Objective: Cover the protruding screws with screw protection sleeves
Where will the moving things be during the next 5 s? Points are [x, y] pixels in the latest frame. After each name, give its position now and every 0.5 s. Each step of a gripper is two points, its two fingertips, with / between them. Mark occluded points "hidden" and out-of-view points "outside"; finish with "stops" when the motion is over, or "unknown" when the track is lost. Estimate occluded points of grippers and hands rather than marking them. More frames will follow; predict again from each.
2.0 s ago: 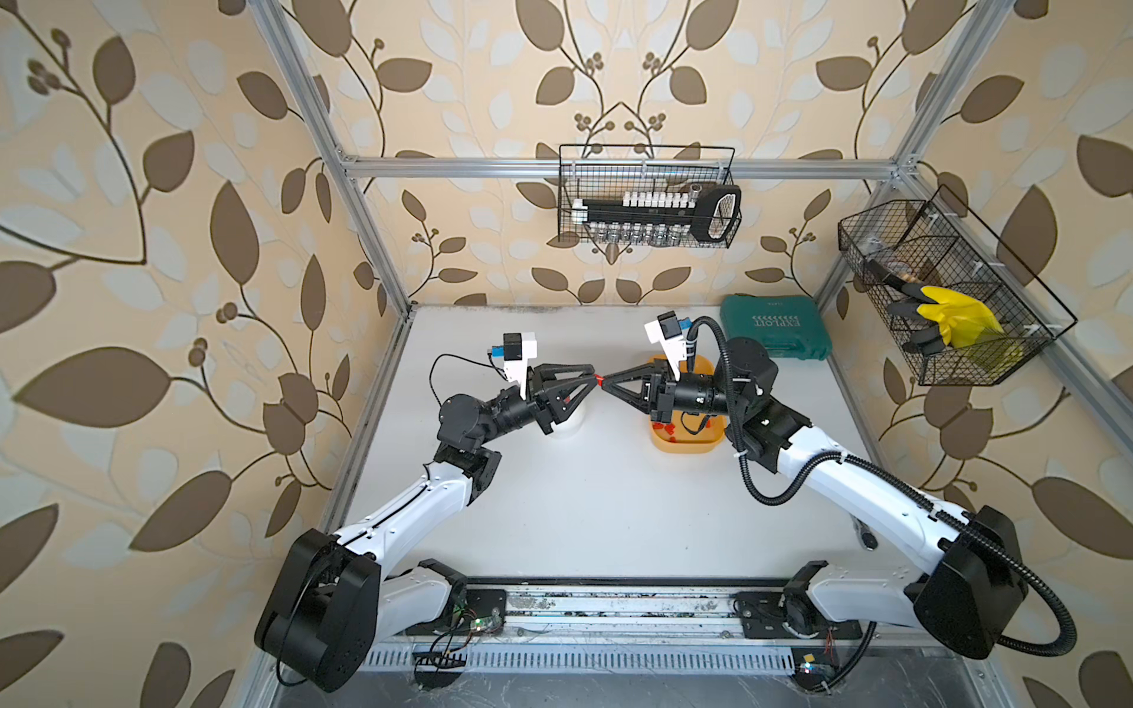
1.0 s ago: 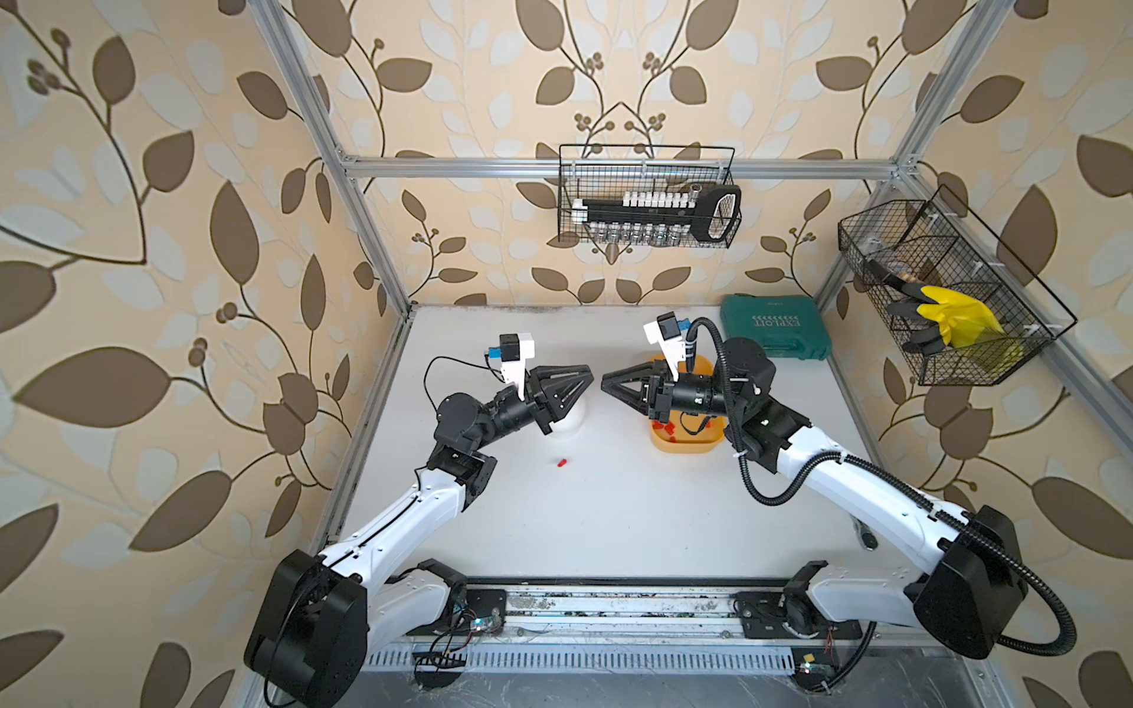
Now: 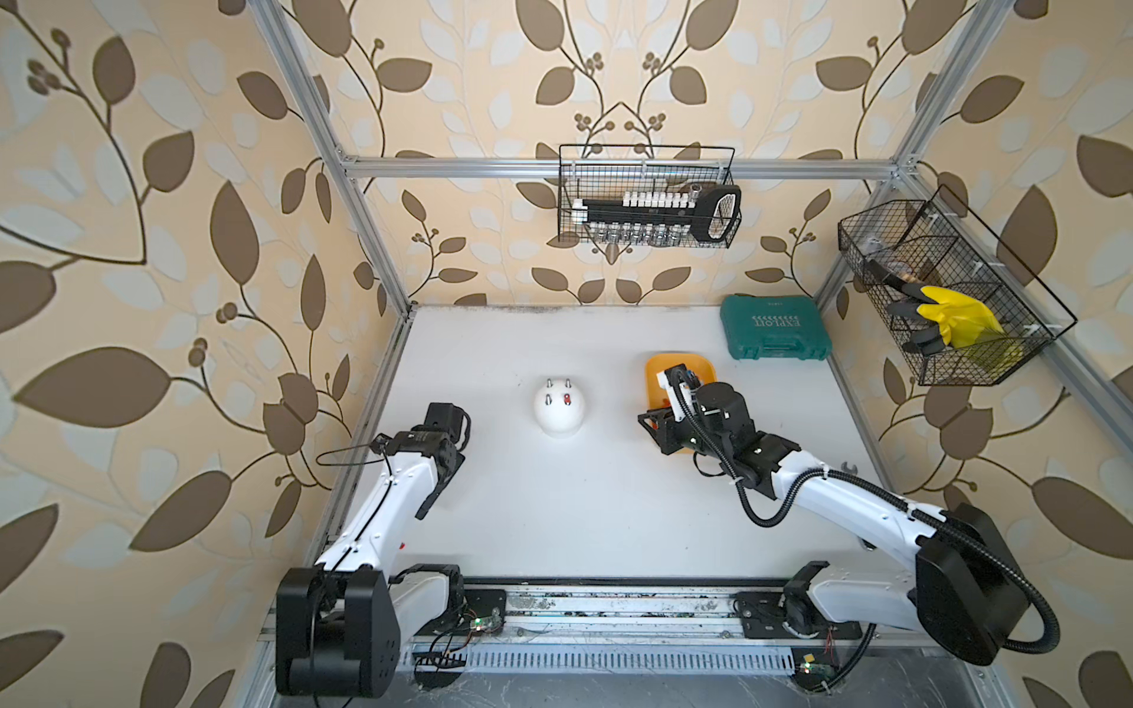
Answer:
red screw sleeve: hidden hidden [671, 381] [671, 381] [671, 381] hidden hidden hidden hidden [659, 361] [625, 369]
robot's left gripper: [410, 506]/[436, 469] [417, 504]/[439, 470] [566, 389]/[596, 388] [606, 390]/[632, 399] [609, 392]/[634, 402] [608, 395]/[634, 405] [606, 393]/[632, 403] [600, 396]/[627, 407] [598, 395]/[626, 405] [577, 387]/[607, 394] [553, 385]/[583, 390]
robot's right gripper: [639, 419]/[647, 416] [636, 414]/[644, 410] [665, 358]/[670, 358] [678, 369]/[682, 369] [664, 369]/[668, 368] [663, 379]/[669, 378] [664, 384]/[672, 383] [661, 382]/[666, 381] [662, 379]/[666, 379] [663, 354]/[666, 354] [620, 358]/[622, 359]

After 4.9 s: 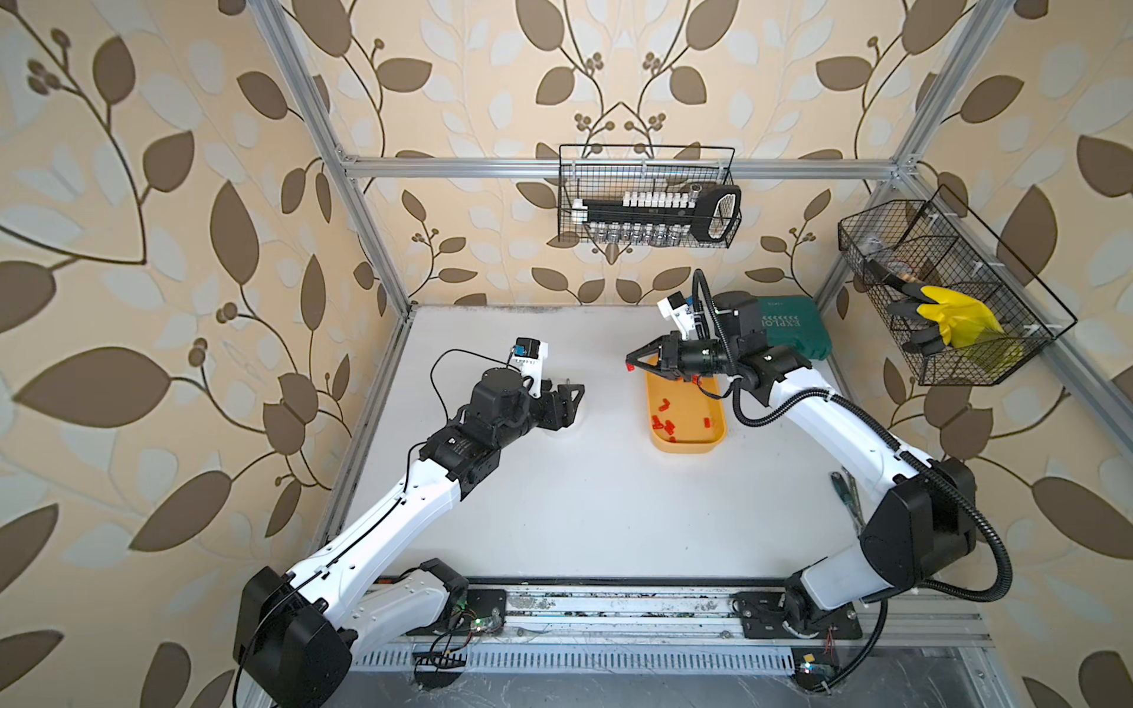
red screw sleeve: [630, 368] [604, 372] [583, 372] [570, 372] stops
robot's left gripper: [552, 384]/[583, 389] [513, 388]/[542, 383] [500, 403]/[531, 396] [507, 401]/[536, 396] stops
robot's right gripper: [628, 359]/[630, 360] [600, 362]/[602, 363] [578, 364]/[580, 364] [567, 363]/[570, 362] stops

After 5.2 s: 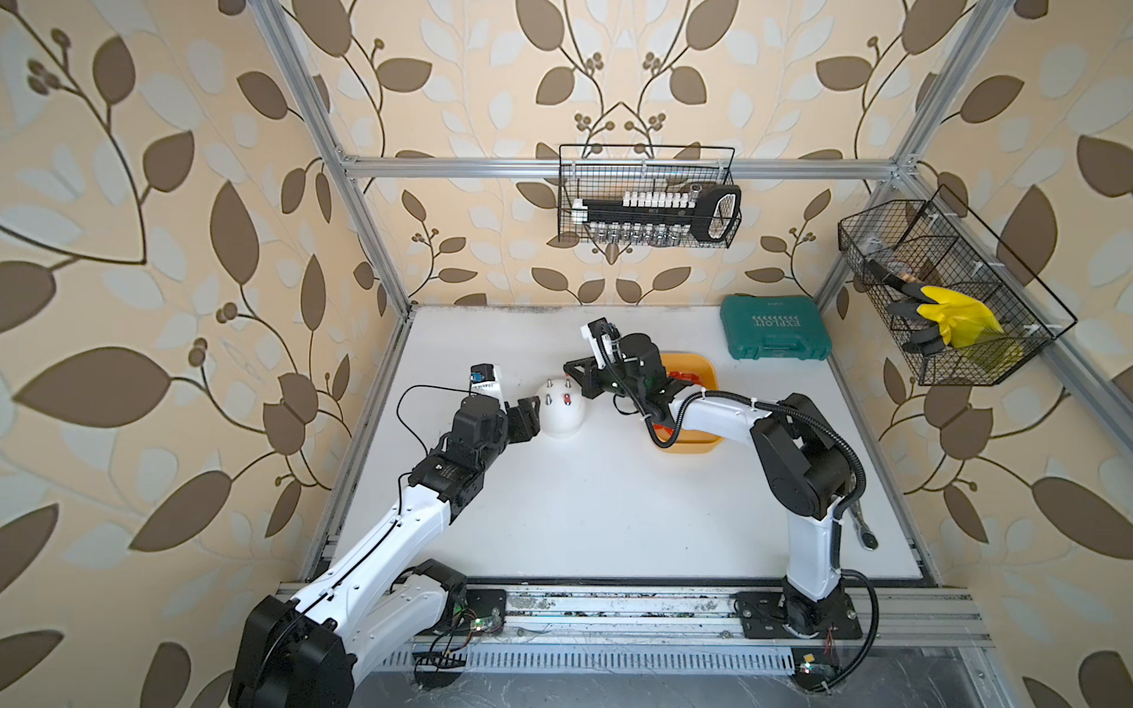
robot's left gripper: [509, 405]/[538, 400] [509, 405]/[538, 400] [509, 405]/[538, 400] [509, 405]/[538, 400] [509, 405]/[538, 400] [509, 405]/[538, 400] [509, 405]/[538, 400] [509, 404]/[538, 399] [509, 404]/[538, 399] [541, 371]/[573, 372] [566, 375]/[583, 376]
robot's right gripper: [565, 367]/[567, 366] [564, 370]/[566, 369] [564, 372]/[566, 371] [565, 372]/[566, 371] [567, 373]/[568, 372] [569, 374]/[571, 373] [573, 376]/[574, 375] [574, 380]/[577, 378] [580, 370]/[589, 365] [639, 341]/[649, 341] [642, 358]/[652, 358]

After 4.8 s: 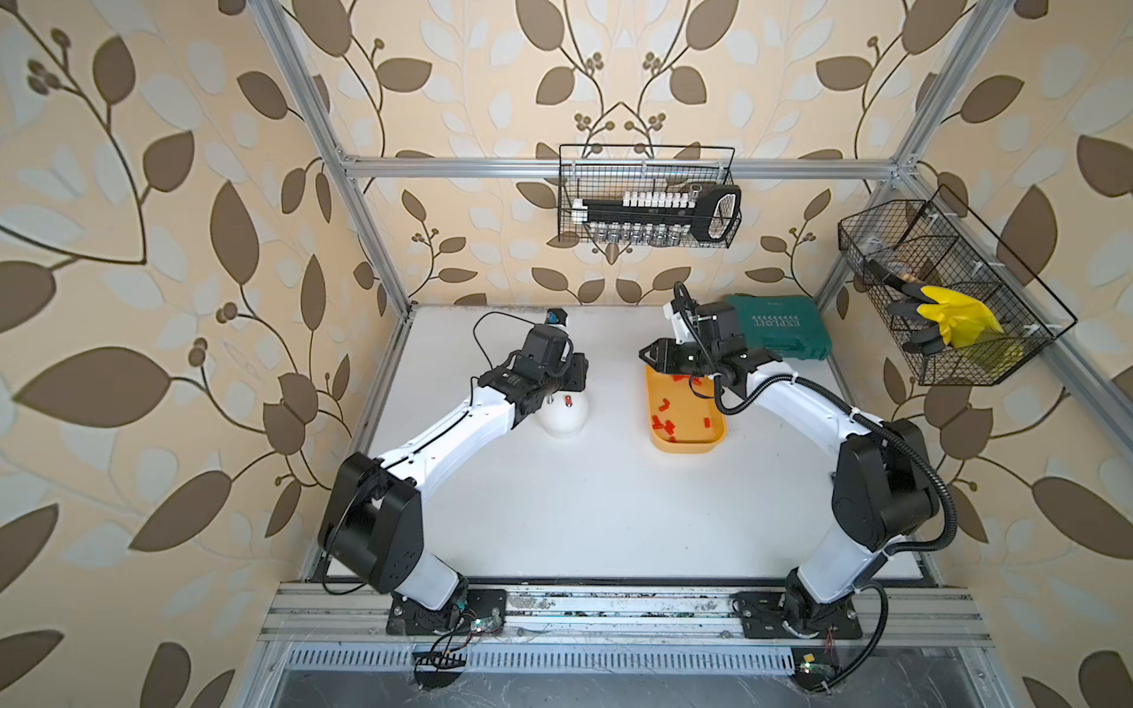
robot's left gripper: [566, 364]/[586, 364] [560, 374]/[576, 376] [560, 377]/[576, 380] [544, 371]/[565, 372] [548, 401]/[569, 404] [548, 405]/[569, 408] [548, 396]/[570, 399] [551, 394]/[572, 397] [549, 396]/[570, 399] [549, 399]/[568, 402] [546, 384]/[575, 388]

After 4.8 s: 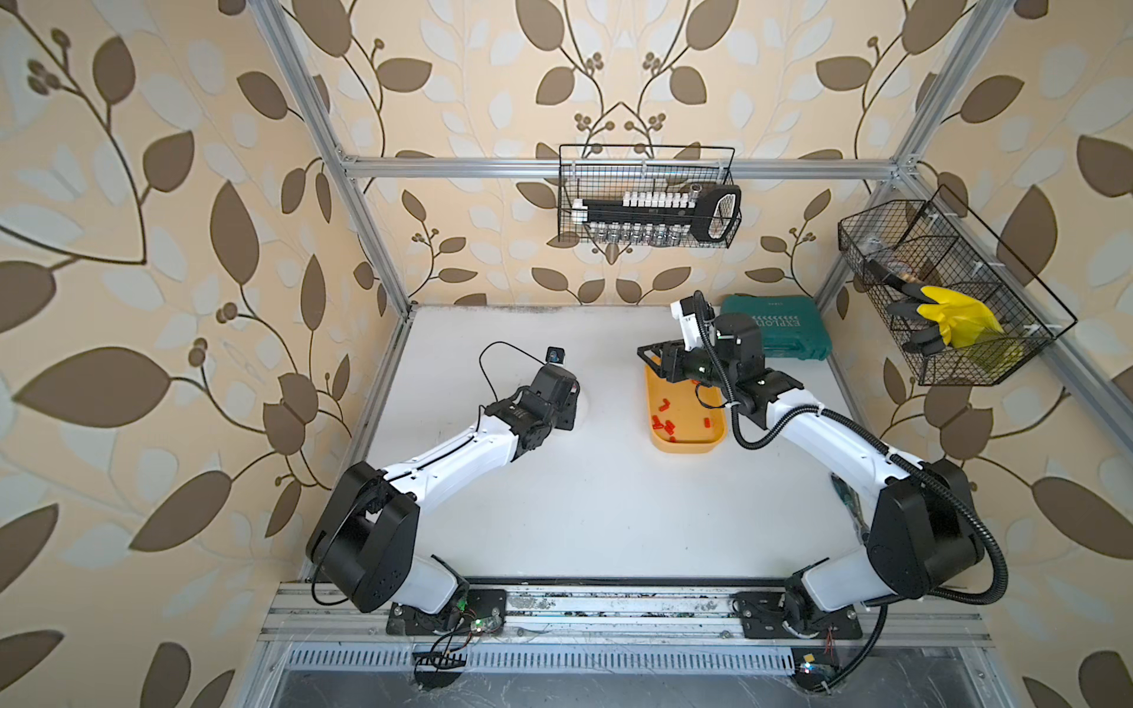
robot's left gripper: [546, 398]/[569, 401] [549, 357]/[581, 360] [576, 376]/[603, 379] [576, 387]/[602, 390] stops
robot's right gripper: [638, 351]/[651, 349] [654, 352]/[664, 352] [674, 361]/[682, 361] [670, 374]/[680, 373] [674, 376]/[677, 376] [670, 364]/[680, 364] [667, 373]/[679, 372] [665, 377]/[668, 377] [669, 364]/[673, 364] [673, 374]/[681, 376] [671, 375]/[679, 376]

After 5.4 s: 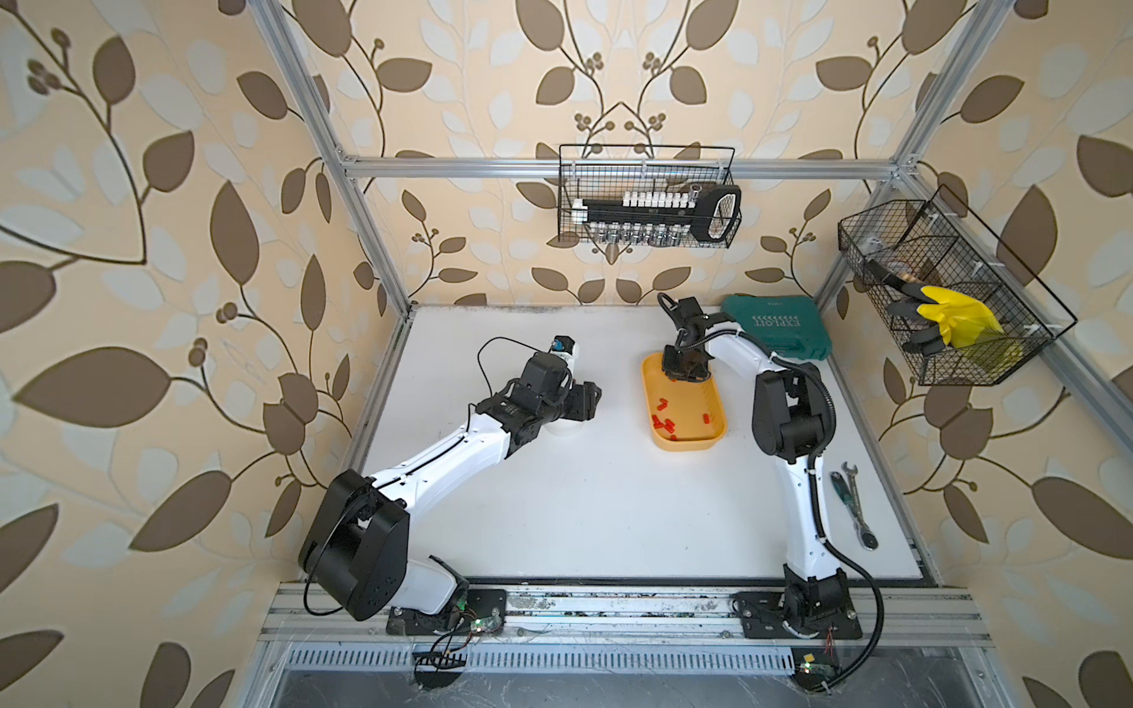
red screw sleeve: hidden hidden hidden [671, 372] [641, 363] [613, 357] [589, 360] [567, 365] [557, 366] [552, 368] [552, 375]
robot's left gripper: [572, 390]/[600, 393] [572, 392]/[599, 395] [572, 392]/[599, 395] [570, 388]/[598, 392] [553, 382]/[581, 382] [531, 386]/[559, 382] [530, 387]/[556, 382] [509, 393]/[536, 385] stops
robot's right gripper: [671, 376]/[678, 378] [671, 374]/[677, 376] [672, 375]/[675, 375] [676, 366]/[679, 367] [659, 351]/[661, 351] [603, 352]/[605, 352] [581, 355]/[583, 356] [562, 355]/[564, 355] [554, 357]/[556, 356] [549, 357]/[551, 357] [550, 367]/[552, 366]

